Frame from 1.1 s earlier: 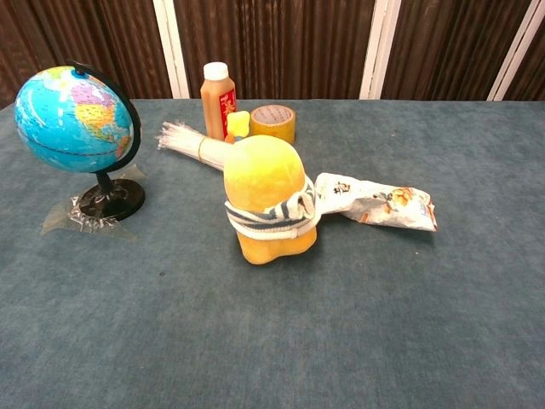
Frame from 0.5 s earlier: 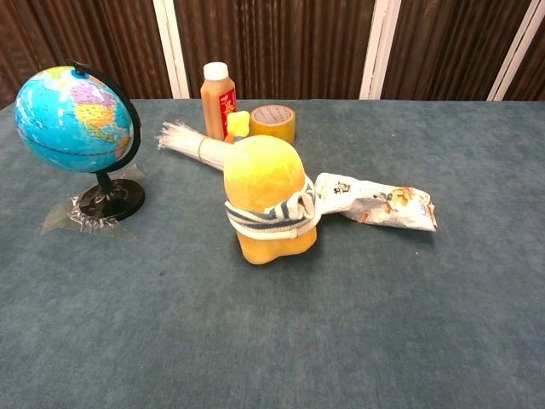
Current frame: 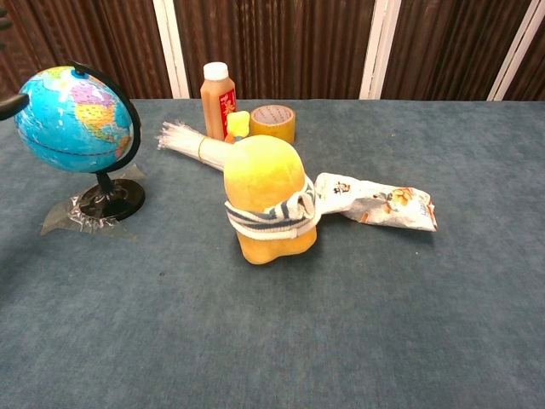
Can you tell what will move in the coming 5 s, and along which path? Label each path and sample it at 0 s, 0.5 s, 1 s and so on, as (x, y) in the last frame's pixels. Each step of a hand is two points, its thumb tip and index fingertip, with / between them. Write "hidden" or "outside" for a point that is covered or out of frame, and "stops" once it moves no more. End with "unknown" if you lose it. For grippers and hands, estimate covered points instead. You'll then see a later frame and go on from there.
left robot hand: (27, 98)/(6, 12) (53, 100)/(31, 21) (52, 103)/(30, 27) (42, 104)/(20, 30) (30, 101)/(6, 31) (25, 100)/(2, 36) (24, 98)/(8, 43) (32, 100)/(24, 46) (3, 83)/(0, 26) outside (31, 86)/(8, 12)

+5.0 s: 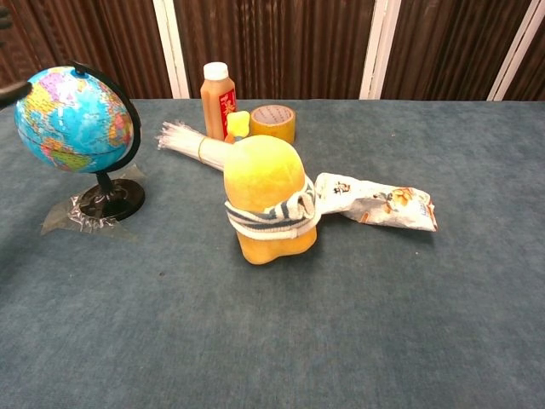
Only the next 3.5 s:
left robot hand: (31, 86)/(8, 12) (56, 107)/(34, 27) (45, 107)/(22, 32) (31, 105)/(6, 35) (27, 102)/(5, 41) (27, 101)/(9, 47) (26, 104)/(0, 45) outside

